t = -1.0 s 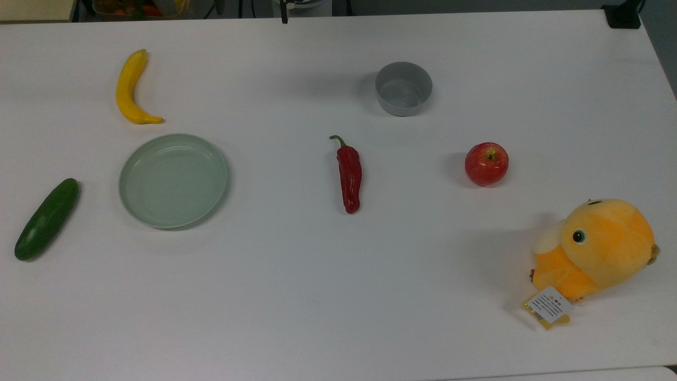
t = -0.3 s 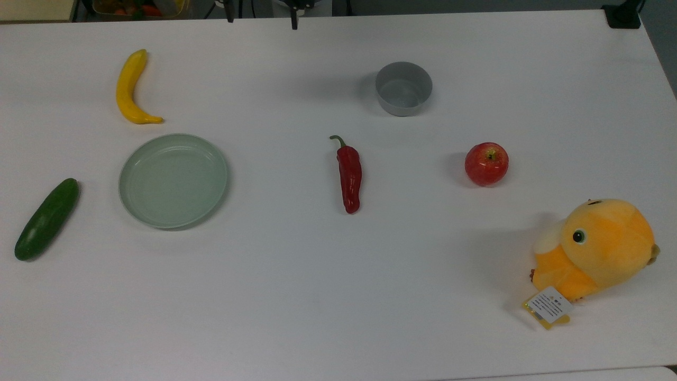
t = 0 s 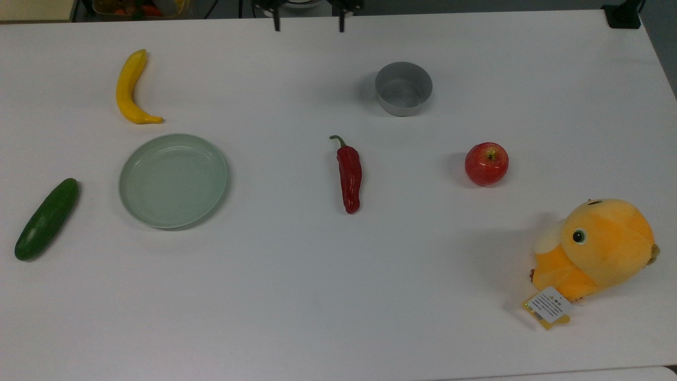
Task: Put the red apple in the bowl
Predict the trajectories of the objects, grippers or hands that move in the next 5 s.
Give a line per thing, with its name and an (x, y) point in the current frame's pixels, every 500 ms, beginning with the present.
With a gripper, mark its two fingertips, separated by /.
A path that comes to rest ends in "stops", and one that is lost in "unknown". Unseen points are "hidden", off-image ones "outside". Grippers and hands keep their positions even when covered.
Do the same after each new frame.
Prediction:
red apple: (487, 164) (487, 164) (487, 164) (487, 164) (487, 164) (487, 164) (484, 166) (479, 170) (448, 135) (429, 63) (415, 52)
gripper: (281, 30)/(339, 31) (376, 93)/(431, 92) (451, 102)/(503, 101) (471, 130)/(522, 129) (476, 141)/(524, 140) (471, 157)/(518, 156) (474, 163)/(507, 162) (468, 168)/(502, 168) (432, 134)/(468, 134) (417, 60)/(450, 55) (404, 49)/(434, 44)

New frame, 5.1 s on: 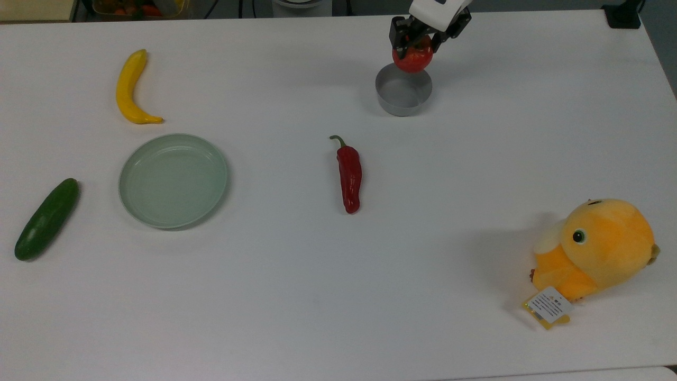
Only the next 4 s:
red apple: (413, 52) (417, 73) (419, 78) (412, 81) (407, 82) stops
gripper: (404, 52)/(434, 46) (410, 75)/(439, 69) (410, 79)/(439, 73) (405, 78)/(446, 69) (399, 76)/(444, 68) (368, 53)/(418, 54) (291, 52)/(344, 63) (243, 50)/(296, 63) (240, 51)/(293, 63)

